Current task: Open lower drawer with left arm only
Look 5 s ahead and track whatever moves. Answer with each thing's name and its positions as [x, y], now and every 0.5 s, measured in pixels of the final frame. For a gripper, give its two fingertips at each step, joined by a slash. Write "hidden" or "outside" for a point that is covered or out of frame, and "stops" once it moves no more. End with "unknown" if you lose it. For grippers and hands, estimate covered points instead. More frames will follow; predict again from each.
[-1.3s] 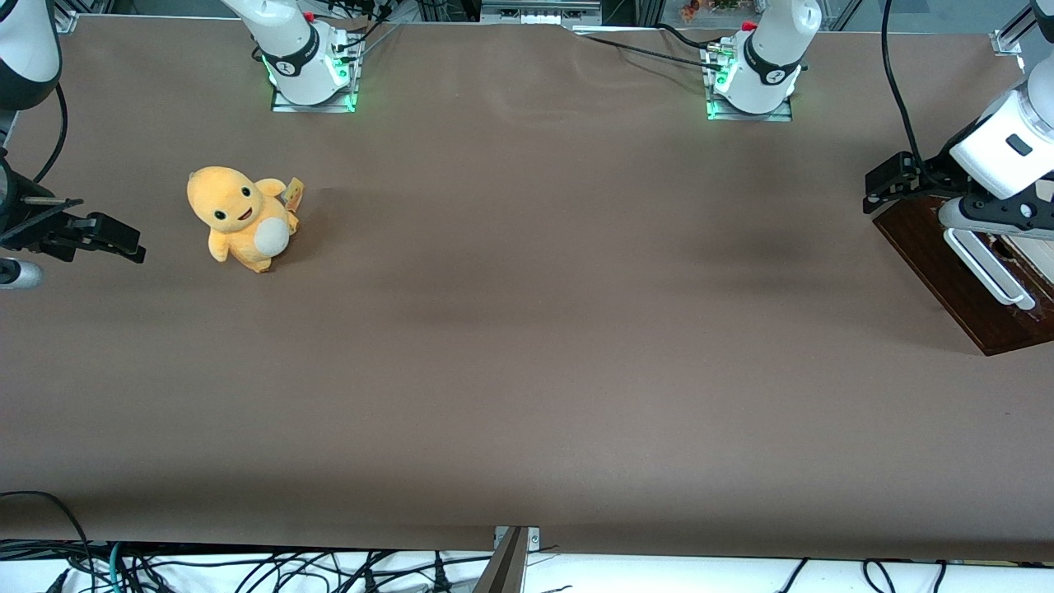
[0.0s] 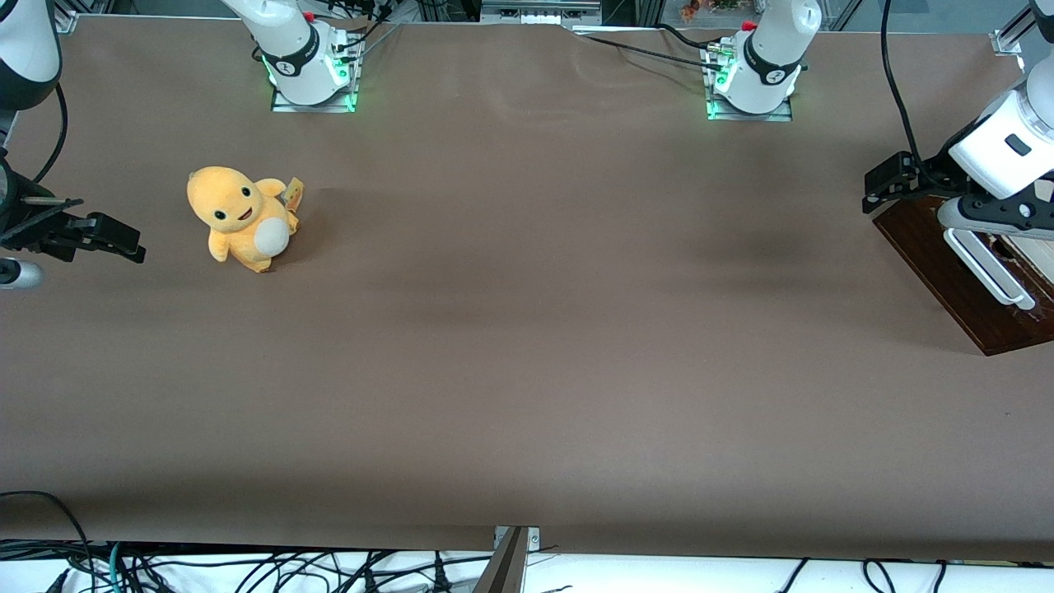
lower wooden drawer with white handle: [1021, 259] [1021, 259] [1021, 259] [1021, 259] [1021, 259] [1021, 259] [1021, 259] [1021, 259] [1016, 261] [1011, 263] [1001, 266]
gripper: [866, 207]/[933, 216] [865, 207]/[932, 216] [857, 211]/[923, 220] [844, 247]/[905, 247] [871, 273]/[932, 264] [917, 280]/[972, 271] [961, 278]/[1016, 273] [965, 279]/[1010, 274] [982, 276]/[996, 275] [975, 281]/[989, 279] [958, 288]/[971, 287]

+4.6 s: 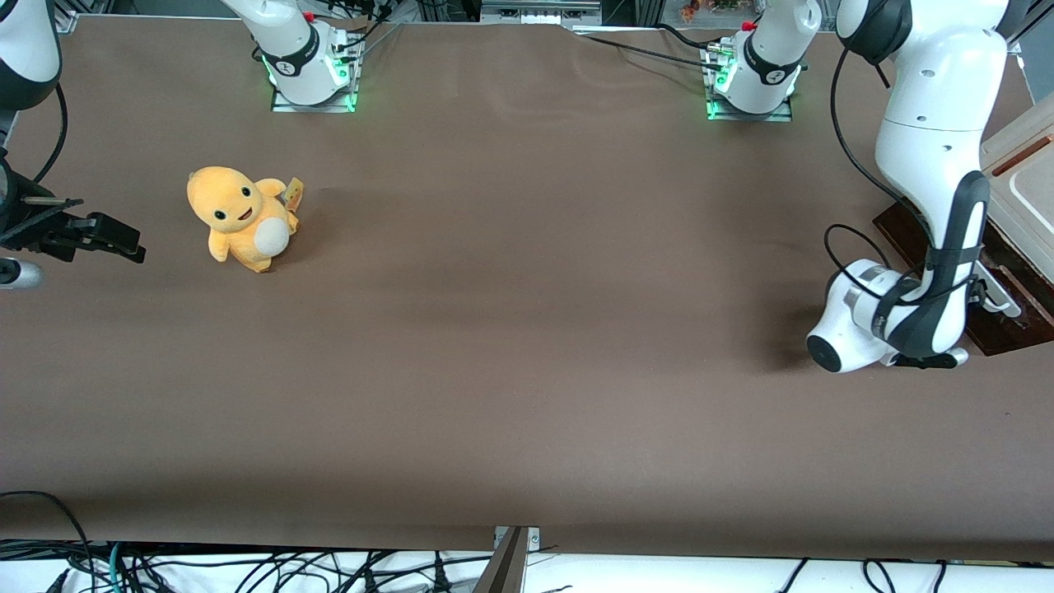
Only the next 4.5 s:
lower wooden drawer with white handle: [1010, 264] [997, 267] [984, 268] stops
gripper: [969, 284]/[982, 282] [955, 290]/[968, 289] [942, 294]/[955, 292] [907, 303]/[939, 300] [865, 310]/[917, 299] [812, 319]/[865, 302] [866, 310]/[922, 307] [875, 263]/[939, 266] [874, 195]/[943, 202] [890, 186]/[959, 197]

